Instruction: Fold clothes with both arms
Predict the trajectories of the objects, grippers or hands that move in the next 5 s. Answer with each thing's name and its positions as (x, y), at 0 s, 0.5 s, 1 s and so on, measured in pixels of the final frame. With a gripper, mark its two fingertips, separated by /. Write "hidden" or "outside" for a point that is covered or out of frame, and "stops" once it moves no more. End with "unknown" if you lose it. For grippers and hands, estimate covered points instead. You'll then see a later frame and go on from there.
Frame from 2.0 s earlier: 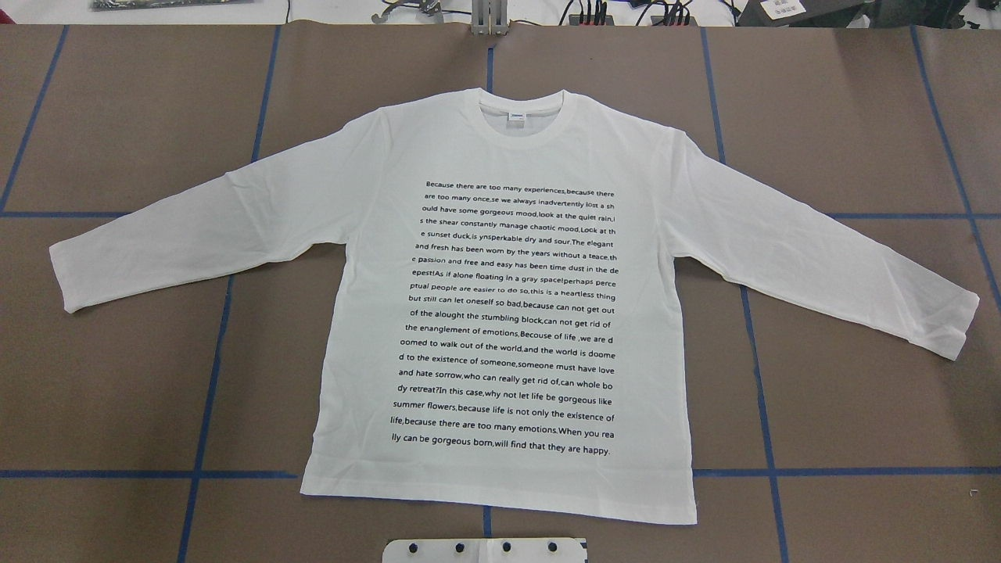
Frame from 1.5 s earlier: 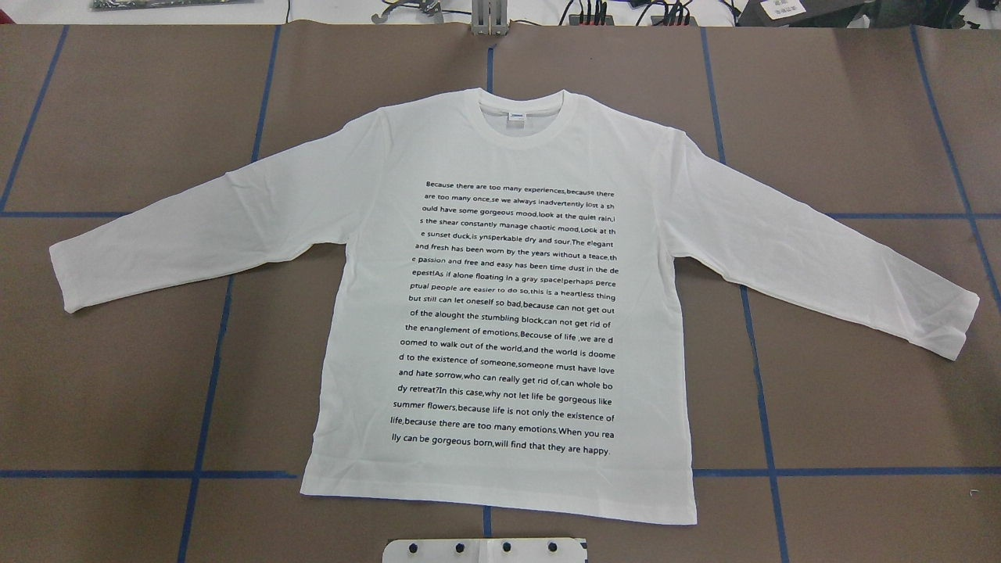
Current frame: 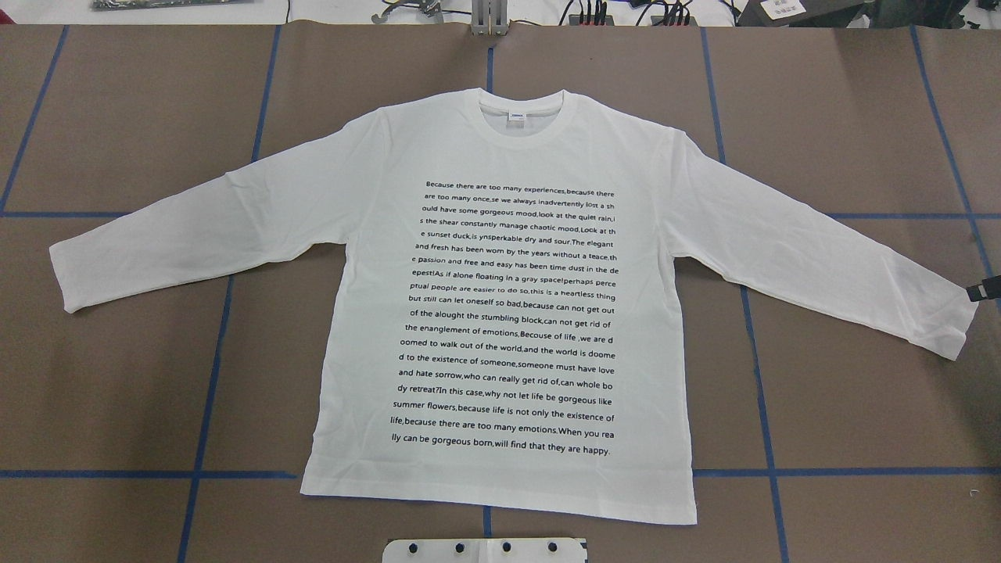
white long-sleeve printed shirt: (511, 294) (511, 294) (511, 294) (511, 294) (511, 294) (511, 294) (511, 294) (511, 294) (509, 293) (501, 293) (490, 295)
robot's right gripper: (971, 294)/outside (936, 309)/(986, 300) (943, 321)/(995, 313) (944, 323)/(994, 315) (945, 322)/(984, 317) (943, 323)/(980, 318) (947, 323)/(965, 321) (951, 310)/(953, 310) (915, 272)/(917, 271) (840, 179)/(842, 179) (707, 87)/(709, 87)

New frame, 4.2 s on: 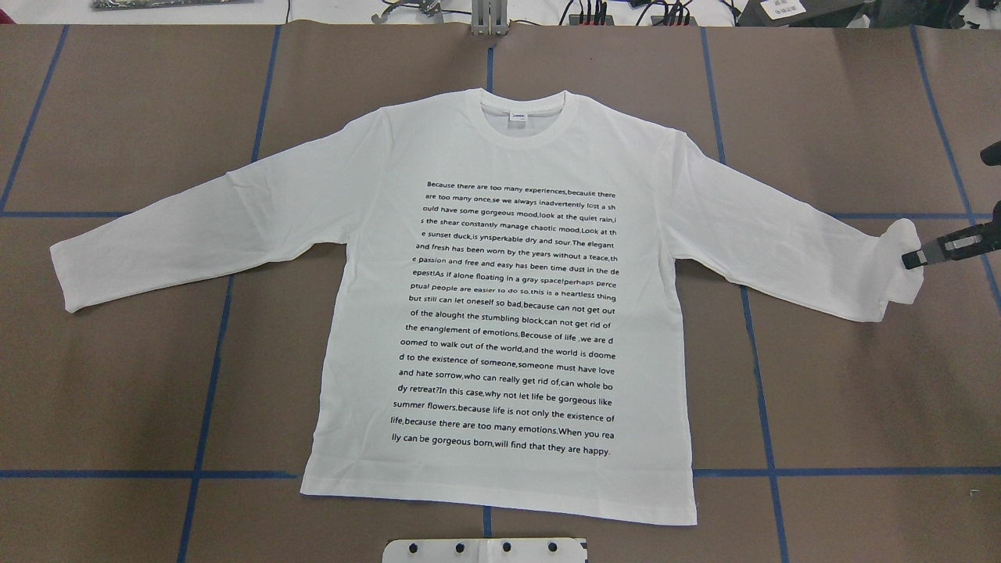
white long-sleeve printed shirt: (507, 292) (496, 294) (485, 296) (475, 298) (472, 299) stops
robot's right gripper: (883, 238)/(885, 238) (792, 126)/(793, 126) (649, 97)/(651, 97) (548, 117)/(551, 117) (500, 135)/(502, 135) (469, 178)/(472, 178) (445, 212)/(447, 212) (437, 231)/(439, 231) (408, 235)/(410, 235) (374, 227)/(377, 227) (376, 237)/(379, 237)

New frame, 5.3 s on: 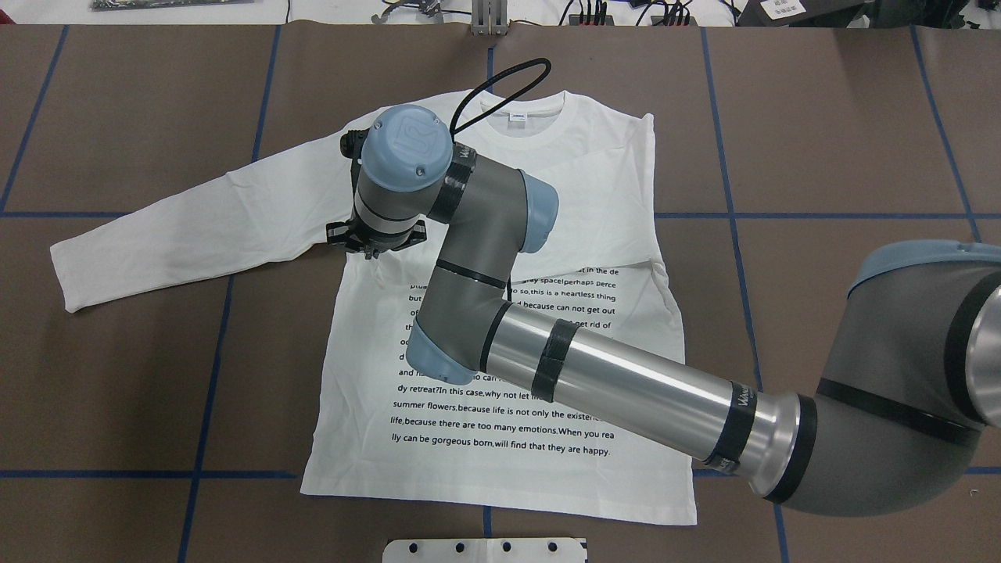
robot's right gripper: (369, 253)/(371, 253) (338, 269)/(358, 267) (321, 255)/(380, 250) (417, 192)/(473, 191) (517, 160)/(571, 158) (590, 133)/(643, 127) (625, 128)/(671, 121) (628, 136)/(654, 131) (643, 134)/(644, 134) (670, 133)/(671, 132) (672, 126)/(687, 124)

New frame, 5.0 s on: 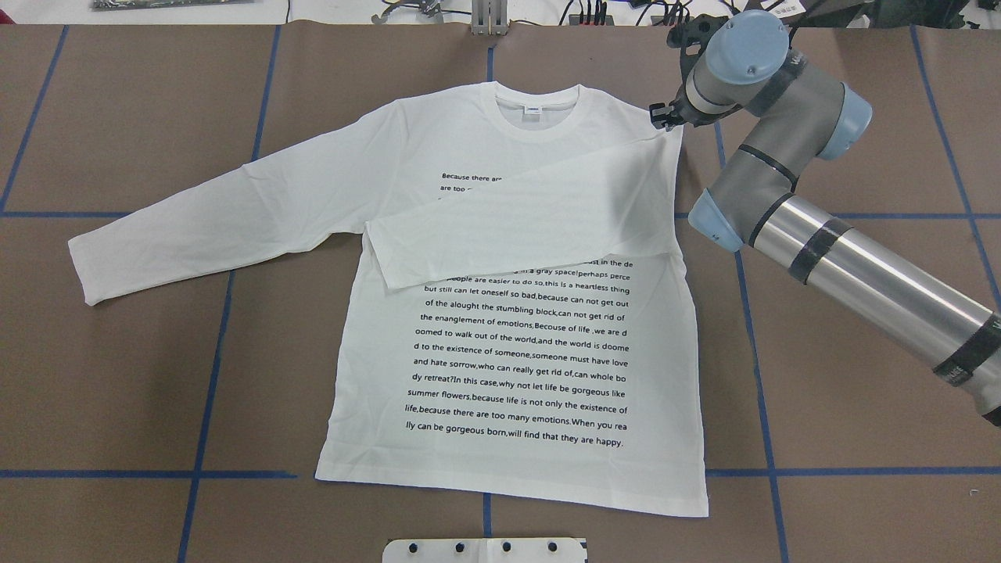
white long-sleeve printed shirt: (485, 292) (485, 292) (485, 292) (485, 292) (485, 292) (485, 292) (484, 293) (483, 295) (485, 296) (494, 296) (507, 300)
robot's left gripper: outside outside outside/(29, 195) (32, 249)/(89, 240) (44, 264)/(99, 255) (51, 263)/(96, 256) (60, 262)/(95, 255) (82, 256)/(85, 256) (106, 244)/(108, 243) (191, 188)/(193, 187) (325, 127)/(327, 126)
robot's right gripper: (670, 126)/(689, 123) (673, 106)/(725, 99) (718, 117)/(773, 112) (743, 139)/(806, 134) (742, 152)/(805, 147) (735, 157)/(798, 151) (731, 158)/(793, 153) (730, 158)/(792, 152) (733, 162)/(795, 156) (746, 176)/(808, 170) (795, 222)/(857, 215)

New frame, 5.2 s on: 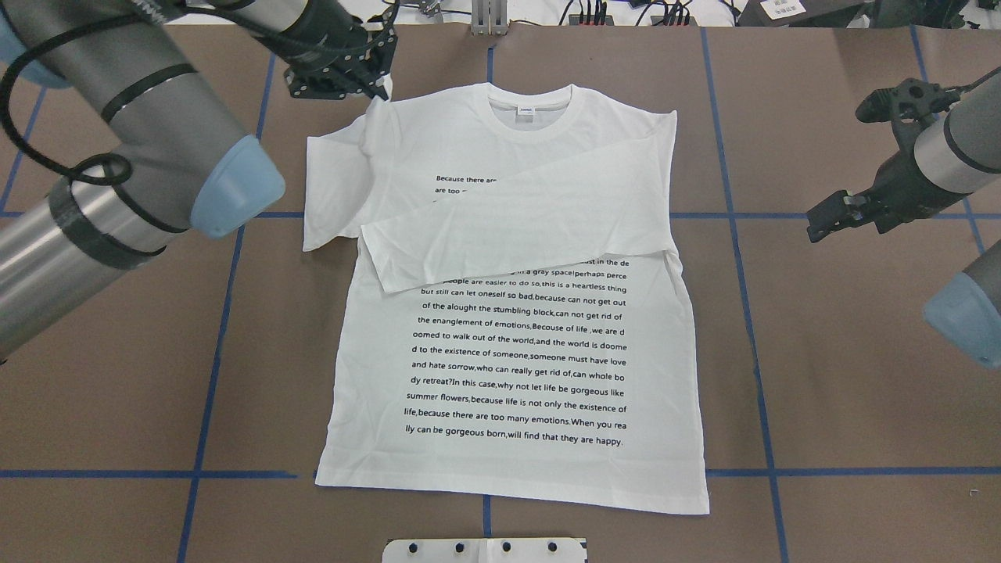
robot's left gripper: (381, 96)/(384, 95) (499, 66)/(501, 65) (534, 131)/(537, 130) (556, 172)/(558, 170) (594, 239)/(596, 238) (611, 309)/(641, 291) (560, 314)/(612, 283) (445, 317)/(501, 294) (356, 328)/(417, 316) (315, 339)/(376, 331) (314, 338)/(375, 330)
robot's right gripper: (810, 235)/(873, 227) (824, 247)/(887, 238) (824, 247)/(886, 238) (821, 245)/(883, 236) (820, 245)/(882, 236) (819, 245)/(881, 236) (791, 250)/(851, 242) (724, 299)/(781, 292) (697, 342)/(755, 337) (661, 401)/(721, 399) (653, 456)/(715, 456)

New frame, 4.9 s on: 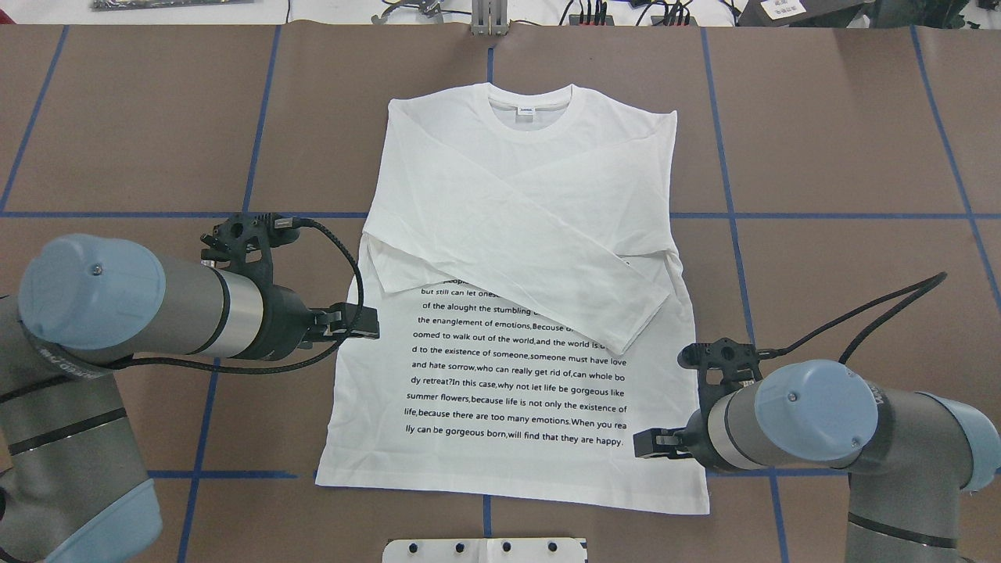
robot's left gripper: (314, 338)/(375, 330) (315, 338)/(376, 330) (315, 338)/(376, 330) (314, 338)/(376, 329) (314, 338)/(376, 329) (314, 338)/(375, 329) (314, 339)/(375, 330) (334, 401)/(396, 386) (329, 477)/(390, 461) (313, 465)/(369, 451) (296, 462)/(349, 449)
robot's right gripper: (648, 451)/(711, 451) (662, 473)/(723, 473) (666, 485)/(720, 485) (669, 491)/(718, 490) (672, 497)/(717, 496) (685, 498)/(699, 498) (685, 498)/(687, 498) (680, 490)/(682, 490) (679, 479)/(681, 479) stops

